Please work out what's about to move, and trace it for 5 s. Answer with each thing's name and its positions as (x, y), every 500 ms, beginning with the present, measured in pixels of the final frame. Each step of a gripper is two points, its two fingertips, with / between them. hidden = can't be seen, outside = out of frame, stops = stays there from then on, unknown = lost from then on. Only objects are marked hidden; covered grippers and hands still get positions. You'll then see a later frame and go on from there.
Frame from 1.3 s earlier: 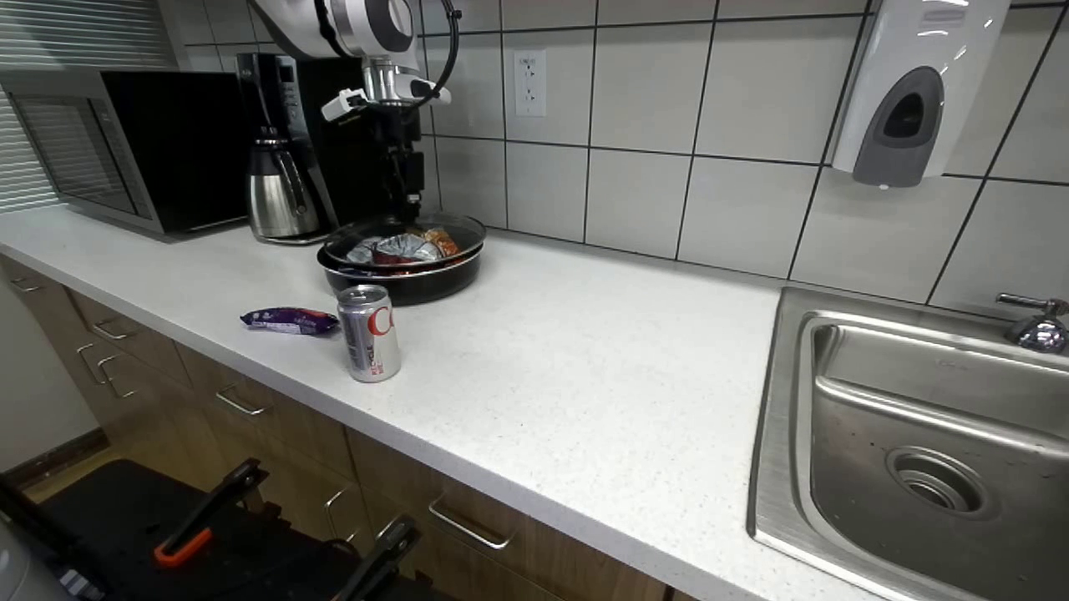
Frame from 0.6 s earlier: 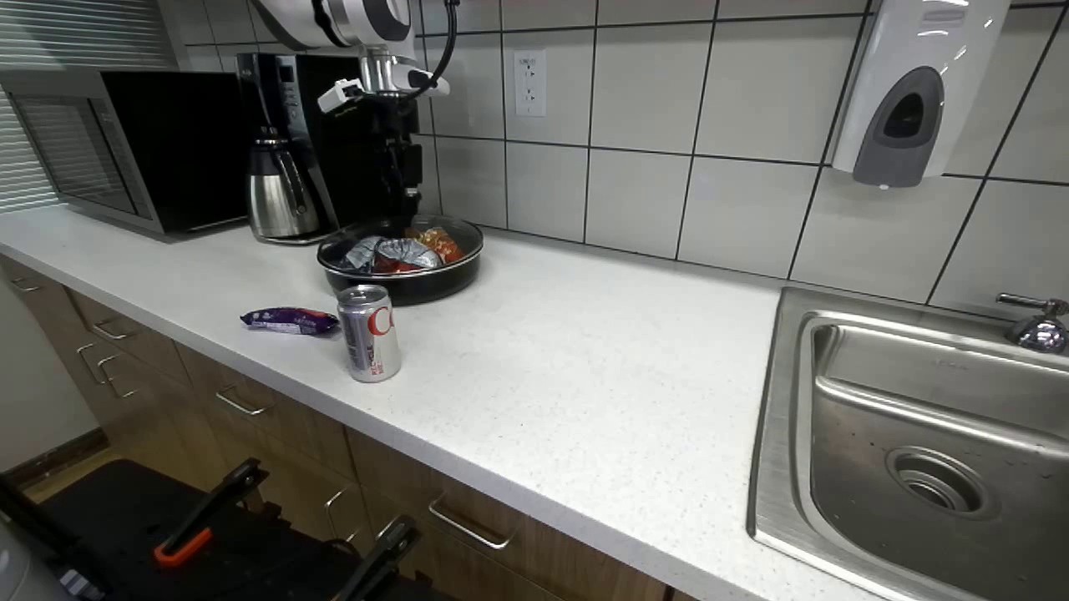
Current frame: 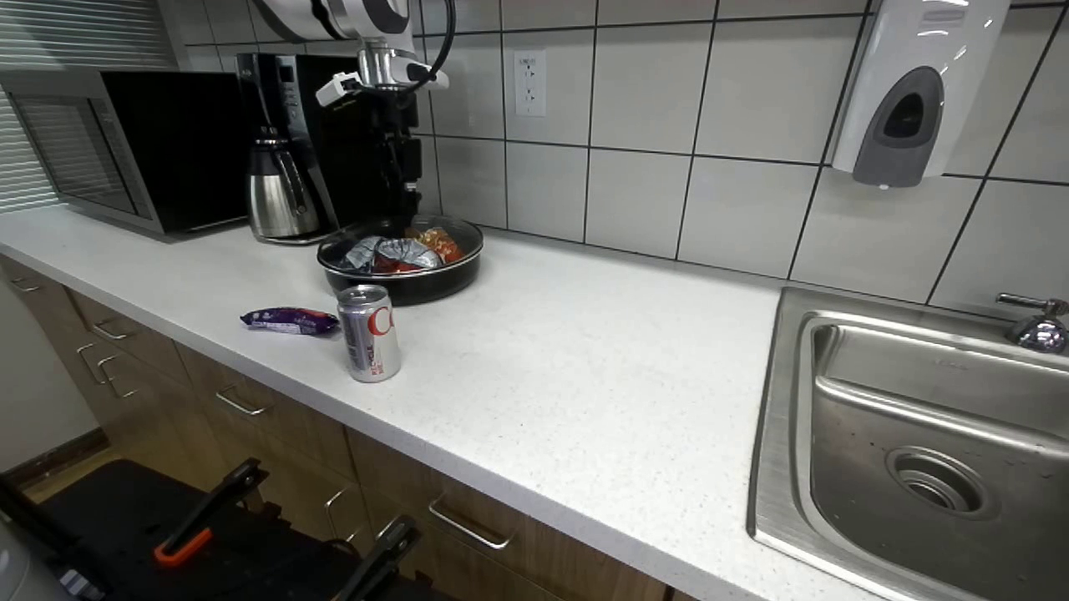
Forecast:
gripper: (410, 205)/(398, 203) (409, 198)/(396, 195) (411, 198)/(394, 195) (419, 199)/(398, 195) (418, 208)/(395, 203) (429, 213)/(400, 201) (432, 218)/(407, 206) (434, 216)/(405, 208) (444, 222)/(408, 215) (461, 234)/(416, 224) (477, 246)/(427, 232)

